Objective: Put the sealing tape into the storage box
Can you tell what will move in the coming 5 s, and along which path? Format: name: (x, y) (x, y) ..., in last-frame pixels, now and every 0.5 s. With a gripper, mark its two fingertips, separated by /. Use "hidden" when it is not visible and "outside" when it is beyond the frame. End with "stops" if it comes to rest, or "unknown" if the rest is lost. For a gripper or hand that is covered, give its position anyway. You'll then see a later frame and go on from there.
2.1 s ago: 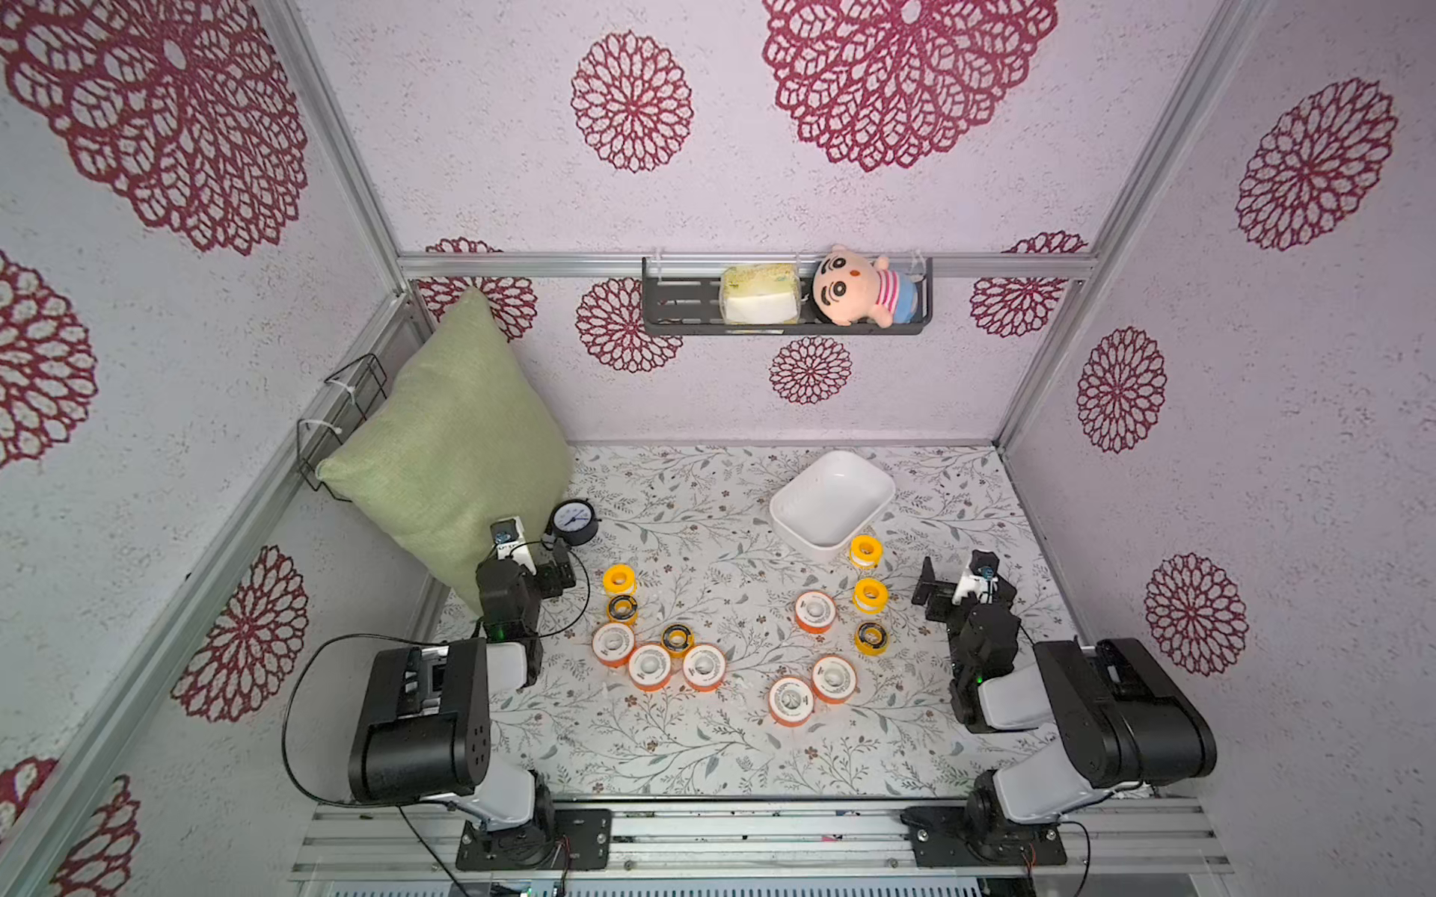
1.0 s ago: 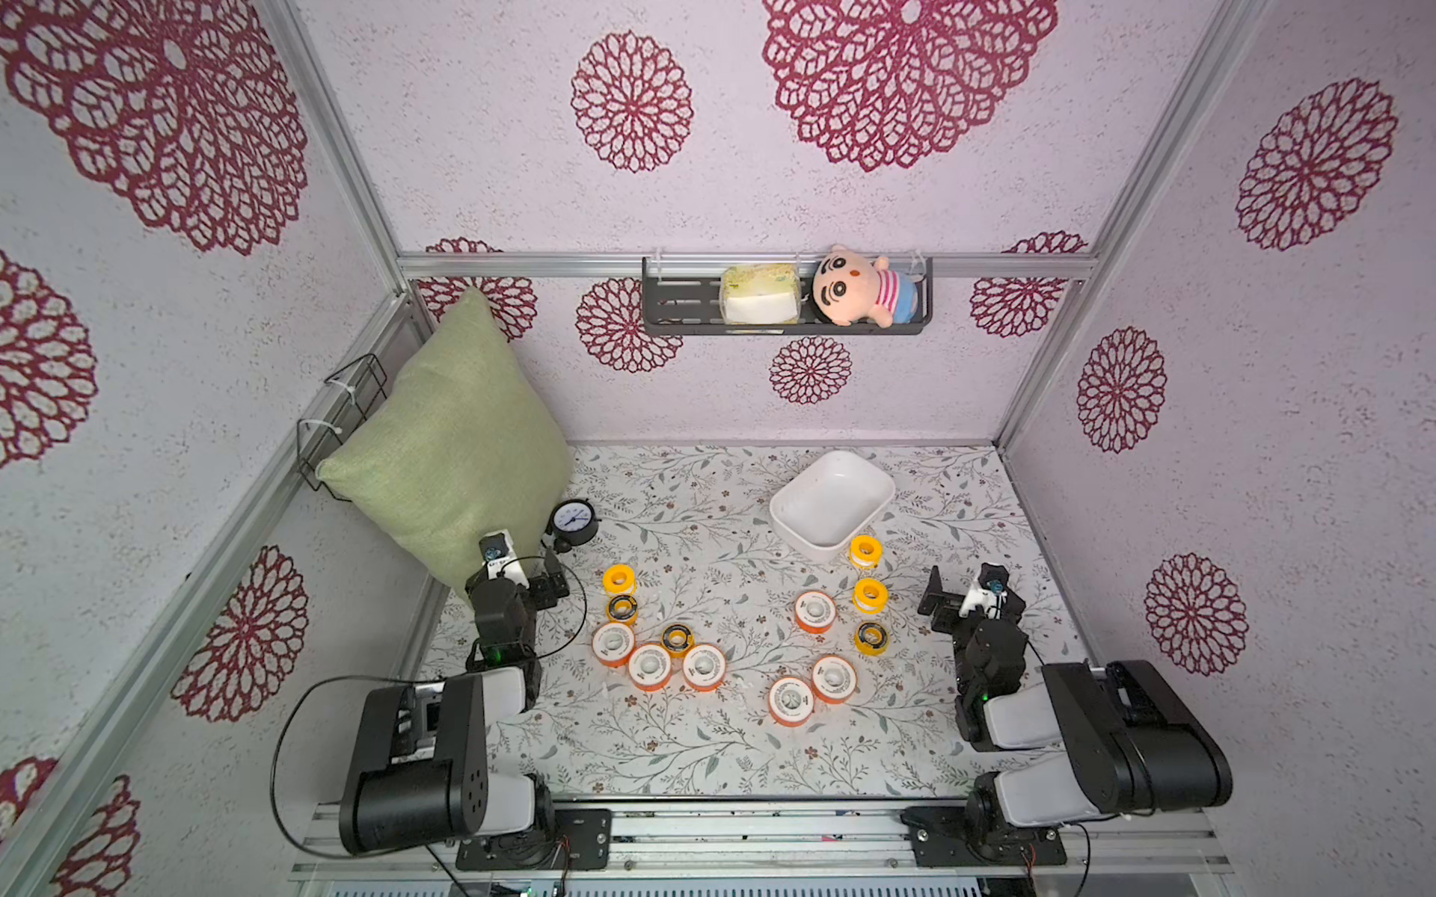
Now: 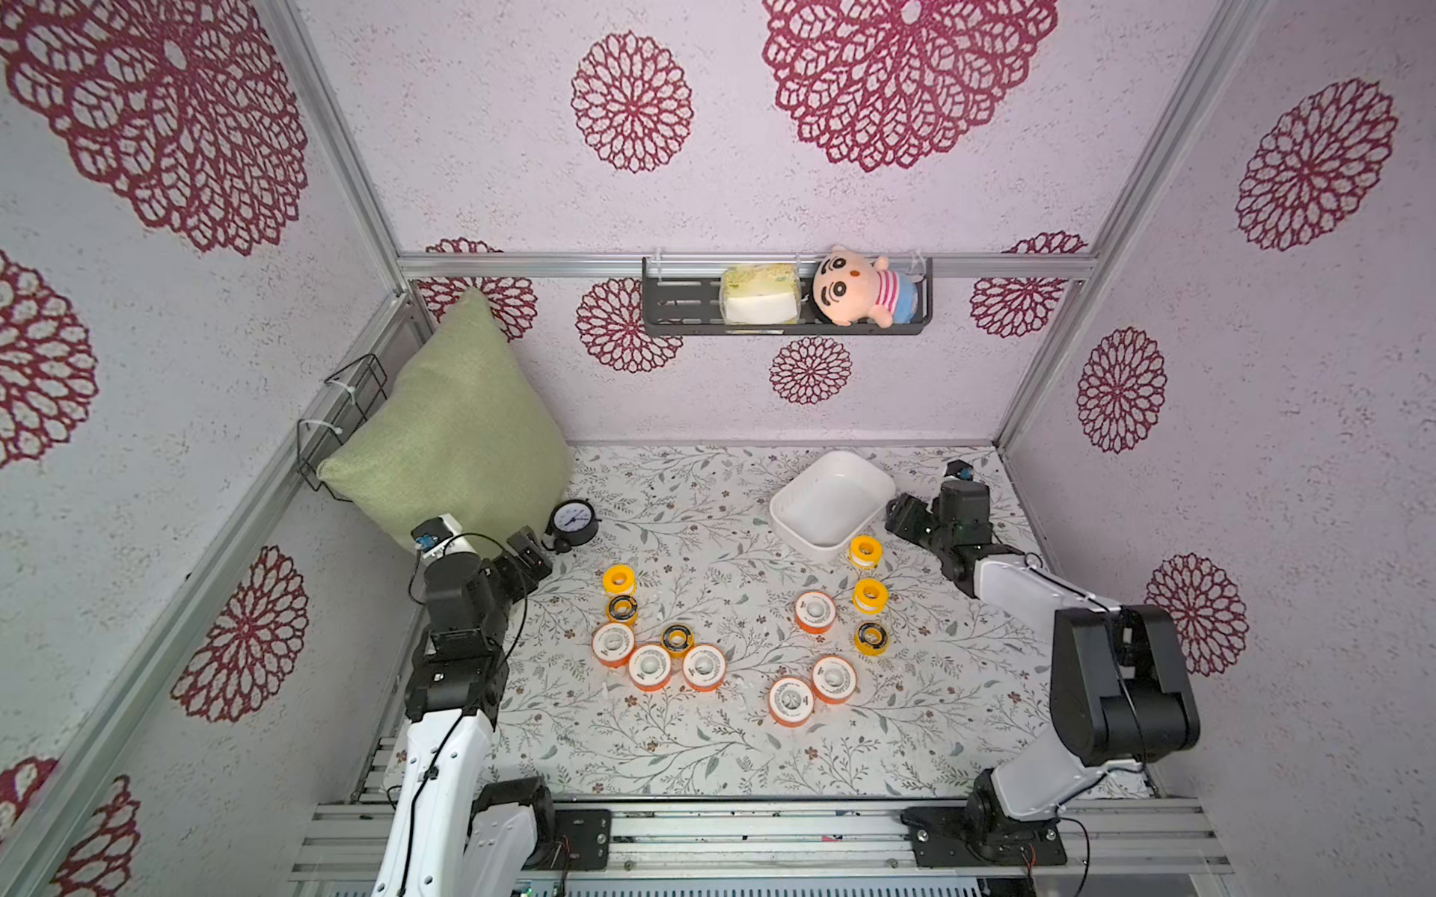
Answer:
white storage box: (832, 502) (832, 502) (822, 509) (787, 509) (758, 528) (757, 562) (758, 579) stops
robot's left gripper: (479, 565)/(530, 531) (495, 569)/(545, 538) (497, 569)/(548, 538) (503, 570)/(554, 541) (517, 570)/(570, 545) (523, 572)/(576, 548) (530, 573)/(583, 550) (534, 586)/(588, 561) (568, 627)/(595, 610) (586, 647)/(607, 635) (594, 650)/(614, 639)
robot's right gripper: (889, 504)/(919, 519) (865, 508)/(888, 521) (858, 508)/(867, 513) (824, 498)/(827, 500) (795, 516)/(798, 517) (795, 546)/(799, 547) (797, 564)/(801, 564) (792, 547)/(816, 552) (843, 555)/(868, 561) stops

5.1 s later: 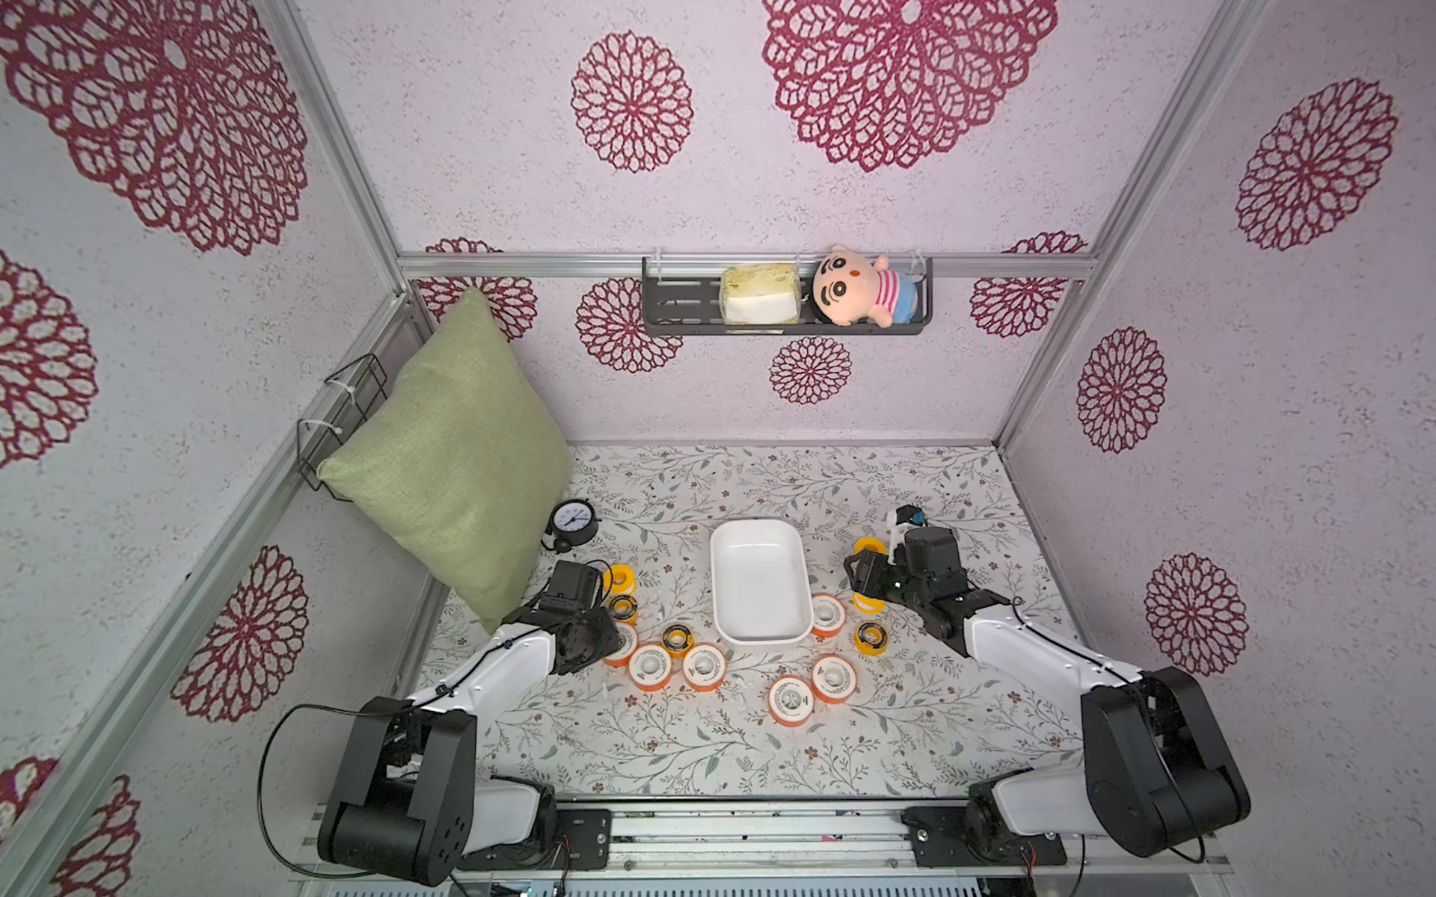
orange and white tape roll: (617, 644) (617, 644) (625, 617) (688, 529) (723, 539) (752, 551) (767, 556) stops
robot's left gripper: (593, 651)/(614, 640) (599, 657)/(617, 648) (594, 625)/(608, 619) (670, 533)/(684, 530) (736, 537)/(749, 536) (754, 548)/(767, 548) (750, 552)/(763, 552) (751, 550)/(764, 550) (745, 551)/(765, 551) (743, 549)/(768, 550) (722, 527)/(753, 529)
robot's right gripper: (846, 562)/(871, 569) (843, 565)/(868, 572) (829, 568)/(852, 572) (810, 557)/(824, 560) (801, 564)/(809, 566) (796, 565)/(801, 566) (795, 567)/(802, 569) (794, 570)/(801, 572) (794, 571)/(801, 573) (796, 568)/(807, 571) (824, 553)/(840, 555)

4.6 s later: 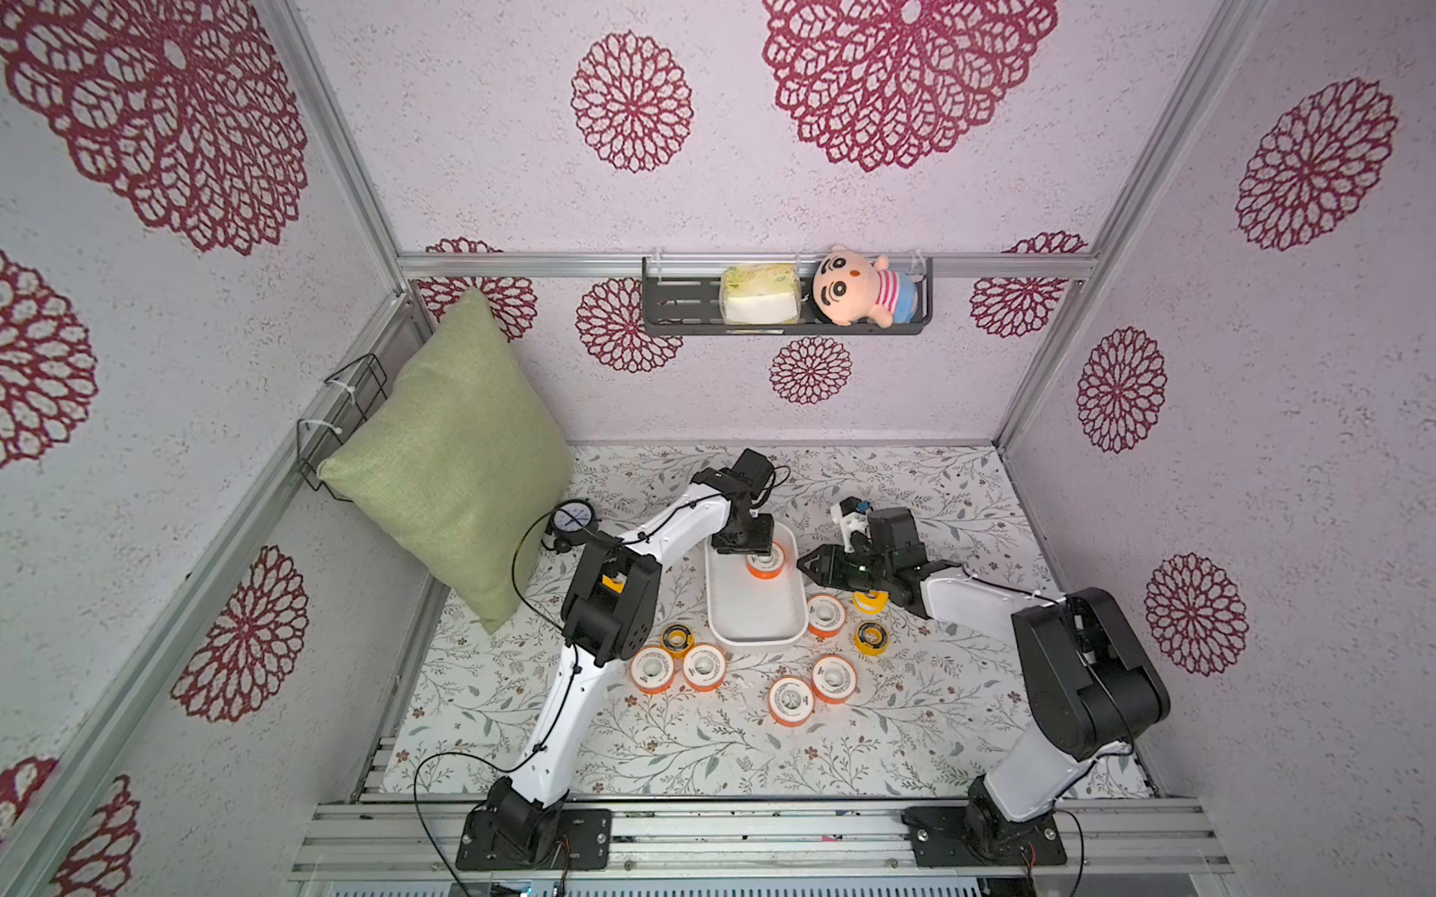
robot's left gripper: (742, 549)/(768, 550) (709, 520)/(740, 523) (605, 538)/(639, 535) (591, 546)/(626, 541) (593, 548)/(627, 543) (594, 550)/(628, 545) (594, 551)/(628, 546) (594, 552)/(628, 547) (595, 553)/(629, 548) (595, 553)/(629, 549) (626, 561)/(653, 556)
robot's right gripper: (798, 563)/(812, 566) (829, 559)/(846, 561) (842, 596)/(861, 597) (825, 612)/(834, 612) (818, 611)/(830, 612) (826, 608)/(845, 609) (821, 605)/(843, 605) (817, 609)/(840, 608) (820, 618)/(841, 616) (818, 606)/(833, 604) (819, 576)/(832, 576)

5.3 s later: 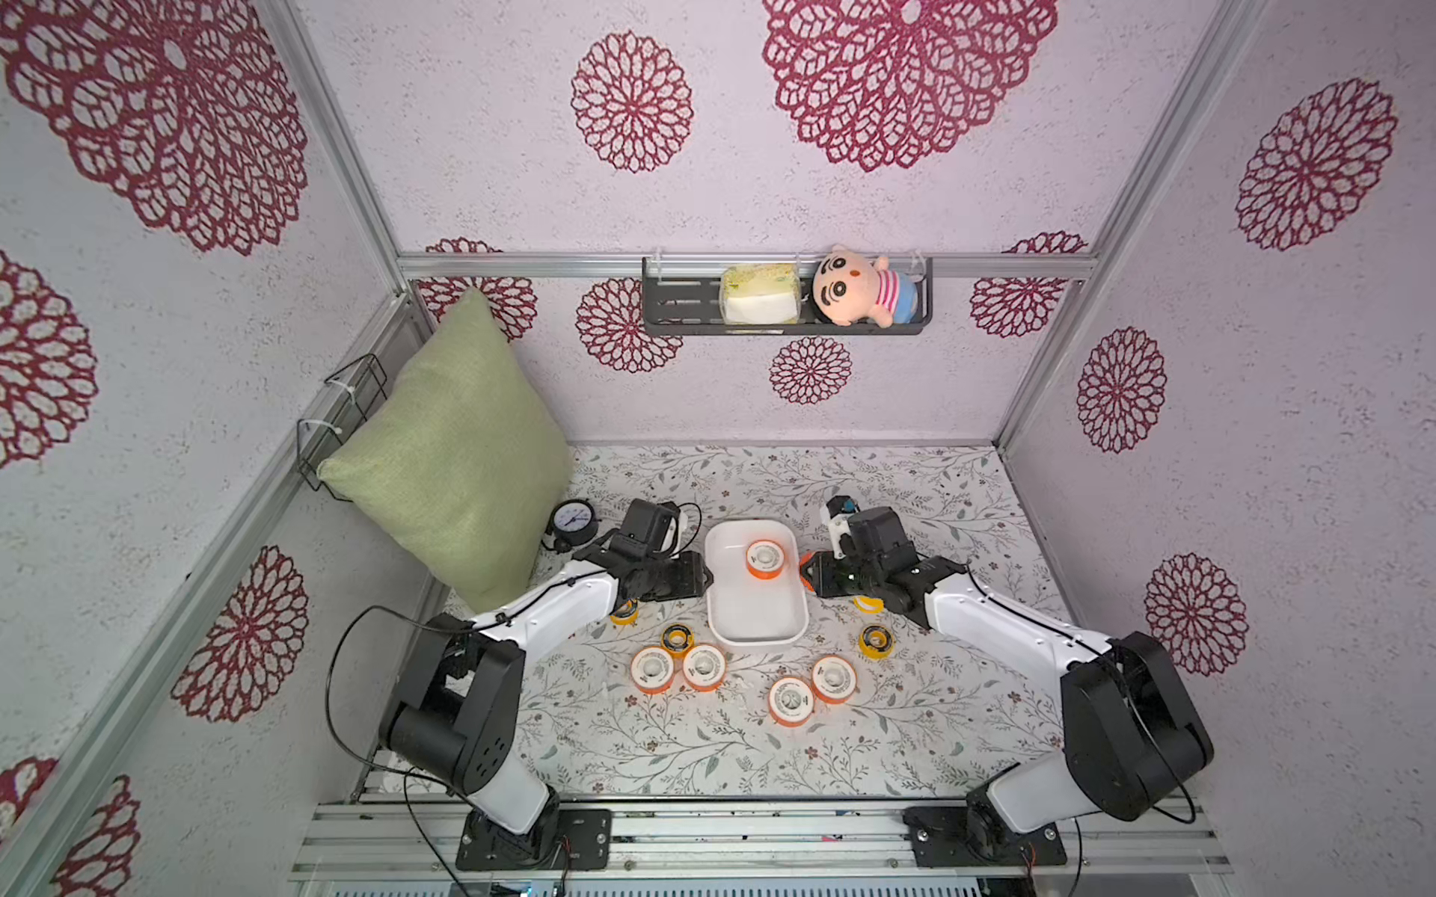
orange and white tape roll: (819, 572) (776, 562) (765, 570) (770, 583) stops
robot's left gripper: (691, 582)/(711, 579) (705, 585)/(718, 583) (707, 586)/(715, 585) (706, 584)/(714, 582) (706, 584)/(714, 583) (707, 586)/(715, 584) (704, 584)/(718, 581) (676, 564)/(701, 561) (622, 617)/(652, 610) (611, 675)/(645, 664) (620, 681)/(652, 673)
robot's right gripper: (801, 571)/(813, 570) (761, 556)/(772, 554) (747, 577)/(759, 573) (751, 587)/(763, 583) (754, 593)/(766, 589) (752, 591)/(772, 584) (751, 591)/(773, 584) (782, 556)/(806, 555) (815, 562)/(837, 564) stops

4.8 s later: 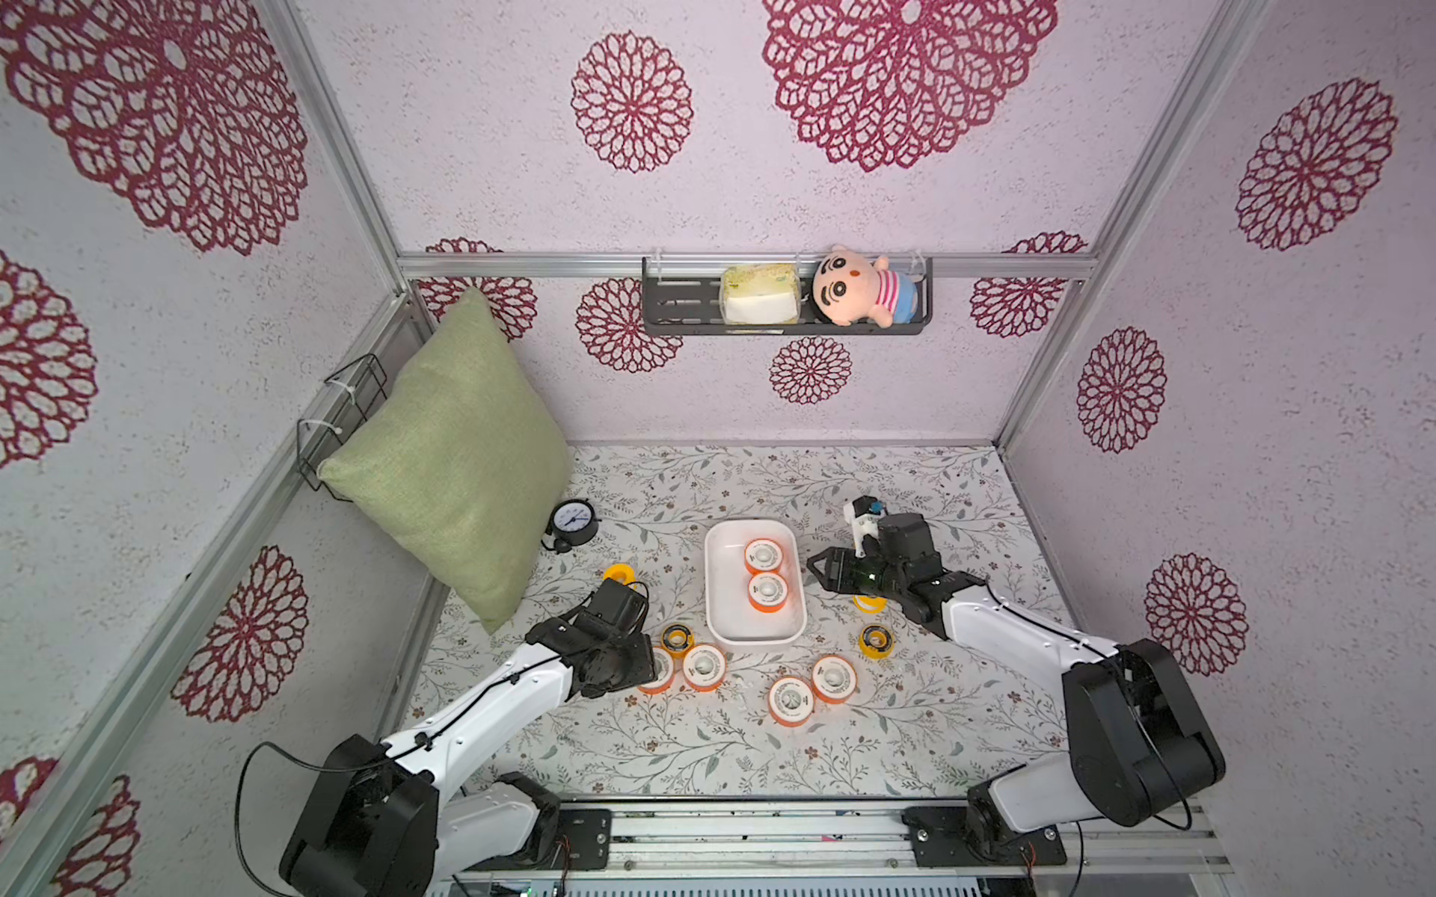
orange and white tape roll: (653, 668) (653, 671) (653, 673) (670, 628) (711, 594) (752, 599) (765, 619) (769, 625) stops
robot's left gripper: (618, 677)/(652, 667) (624, 680)/(653, 673) (632, 679)/(649, 674) (632, 639)/(648, 636) (691, 596)/(707, 595) (731, 597)/(747, 598) (747, 617)/(762, 620) (752, 624)/(768, 628) (752, 627)/(775, 633) stops
robot's right gripper: (808, 563)/(829, 565) (806, 565)/(828, 567) (803, 568)/(824, 571) (798, 581)/(812, 583) (798, 586)/(808, 587) stops

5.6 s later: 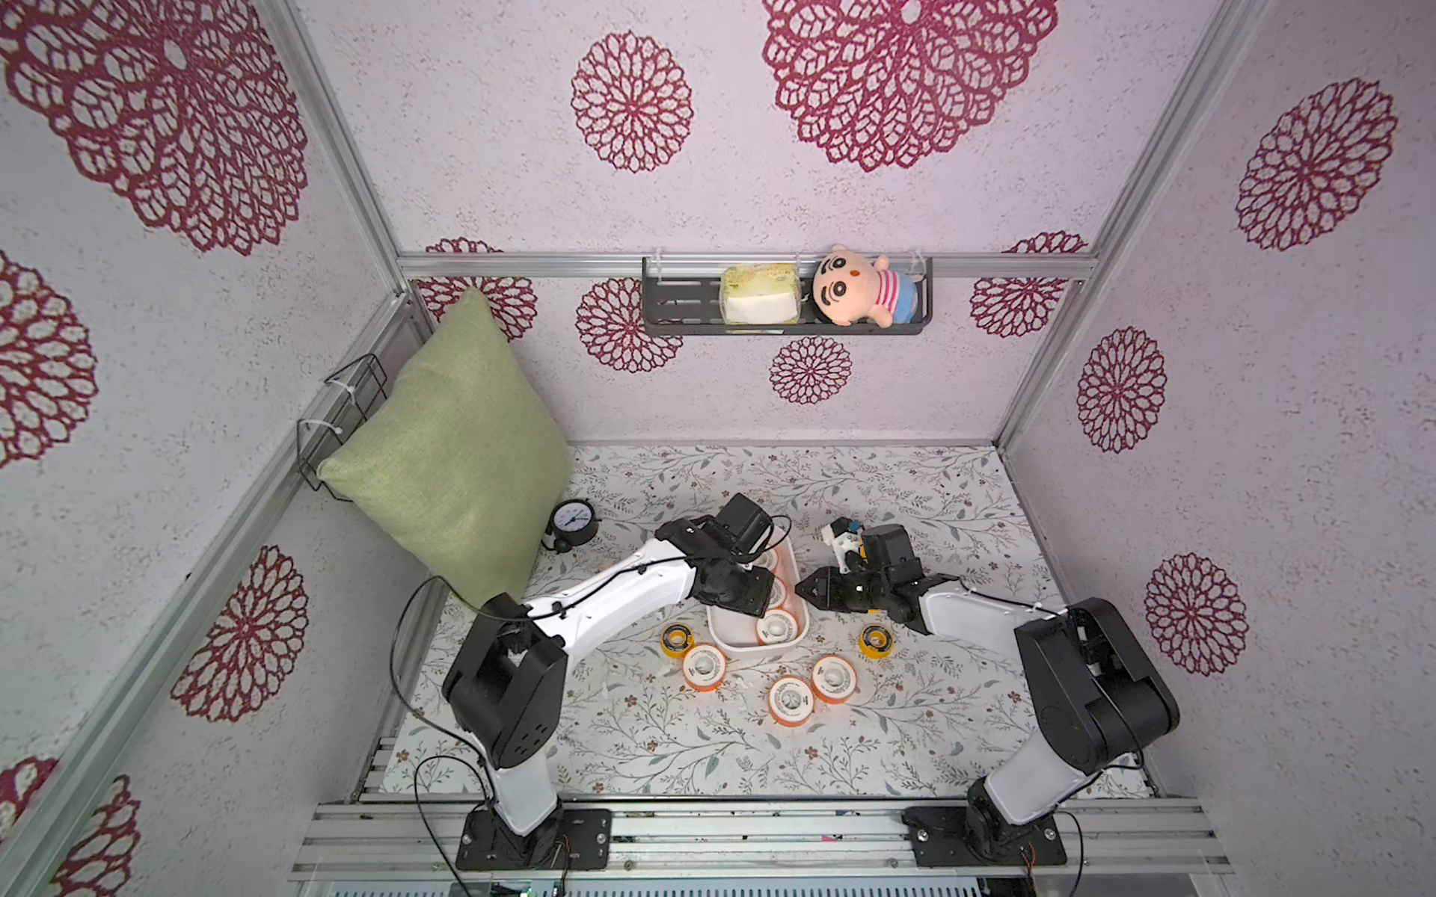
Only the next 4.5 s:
robot's left gripper: (734, 596)/(767, 603) (669, 580)/(702, 579) (634, 582)/(668, 576) (630, 583)/(664, 578) (634, 581)/(667, 575) (637, 582)/(671, 577) (638, 583)/(671, 578) (661, 585)/(689, 579) (690, 576)/(706, 570) (701, 575)/(707, 573)
robot's right gripper: (795, 590)/(804, 591) (809, 577)/(822, 578) (829, 590)/(845, 590) (854, 613)/(878, 614) (857, 636)/(904, 637) (857, 638)/(899, 639) (860, 639)/(892, 640) (856, 619)/(887, 620) (818, 575)/(847, 575) (749, 556)/(776, 552)

